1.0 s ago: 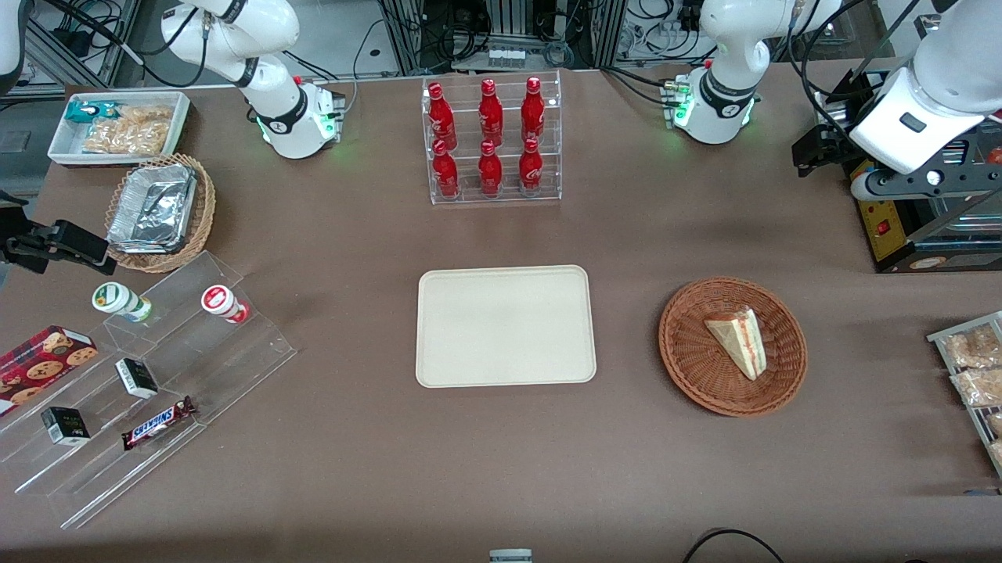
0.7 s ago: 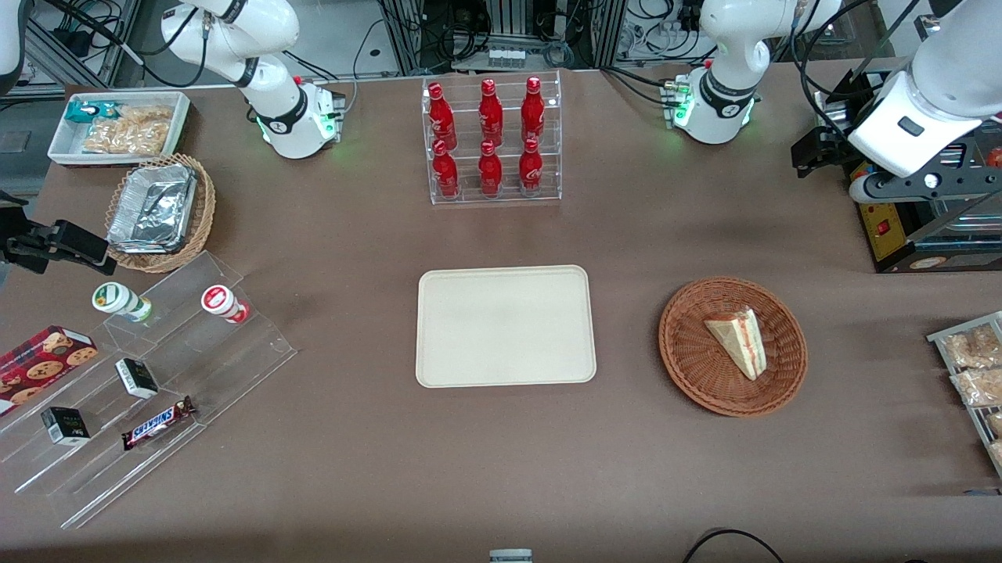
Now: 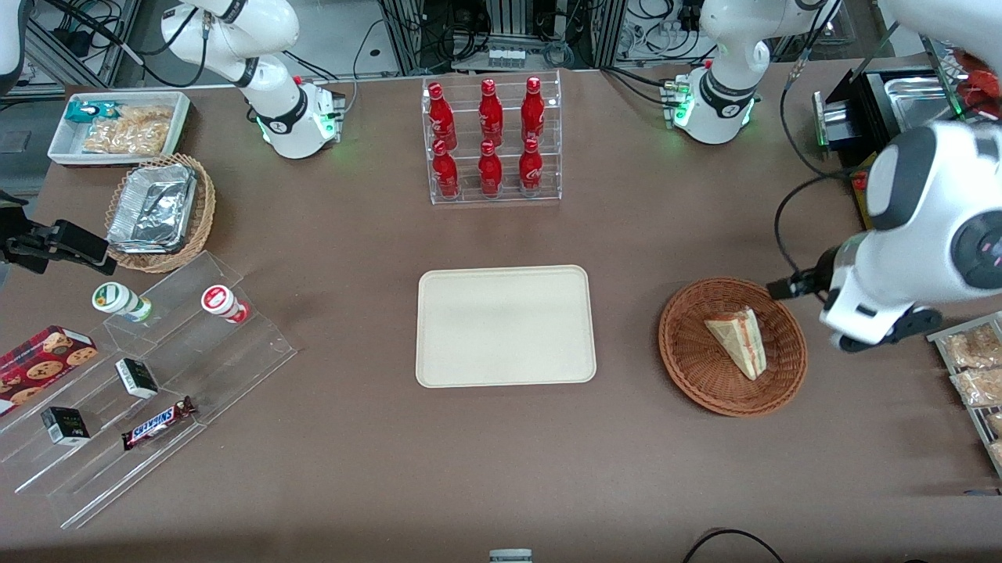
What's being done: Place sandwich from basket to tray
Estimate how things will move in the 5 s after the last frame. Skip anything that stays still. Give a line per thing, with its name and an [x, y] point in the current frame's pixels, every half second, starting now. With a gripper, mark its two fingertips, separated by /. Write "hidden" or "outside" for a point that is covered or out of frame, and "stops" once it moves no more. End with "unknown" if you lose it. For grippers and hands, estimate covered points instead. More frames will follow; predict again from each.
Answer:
triangular wrapped sandwich: [739, 339] [739, 339] [739, 339] [738, 340] [721, 340] [634, 325] [537, 325] hidden hidden [524, 341] [524, 341]
gripper: [776, 290]/[829, 272] [741, 338]/[785, 320] [732, 349]/[772, 330] [719, 346]/[752, 326] [721, 341]/[735, 333] [627, 310]/[636, 310] [536, 310]/[545, 310] [519, 324]/[533, 324] [508, 338]/[550, 333] [562, 326]/[613, 316] [707, 271]/[767, 264]

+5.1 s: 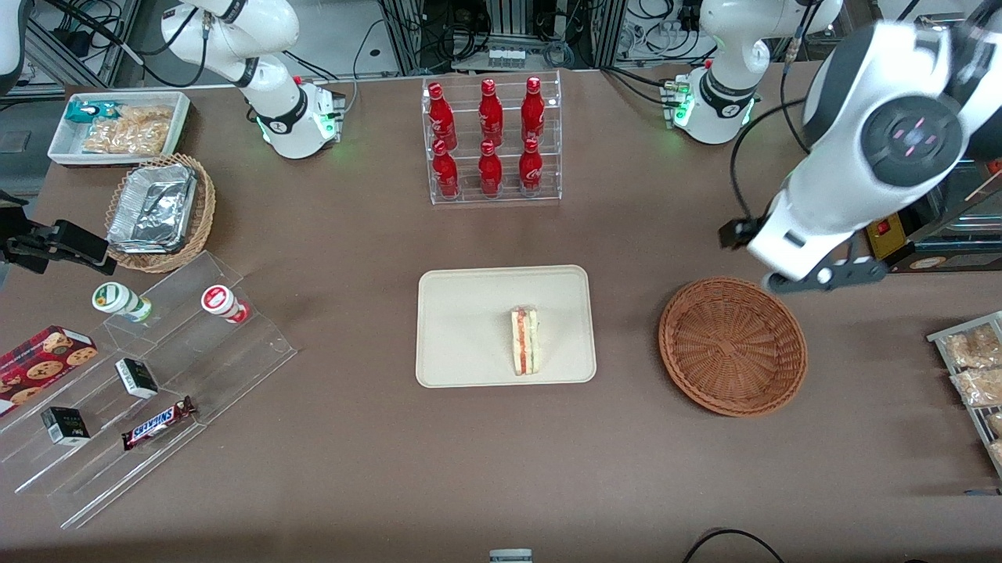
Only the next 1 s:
gripper: [735, 244]/[797, 235] [762, 174]/[829, 162] [813, 170]/[882, 158]

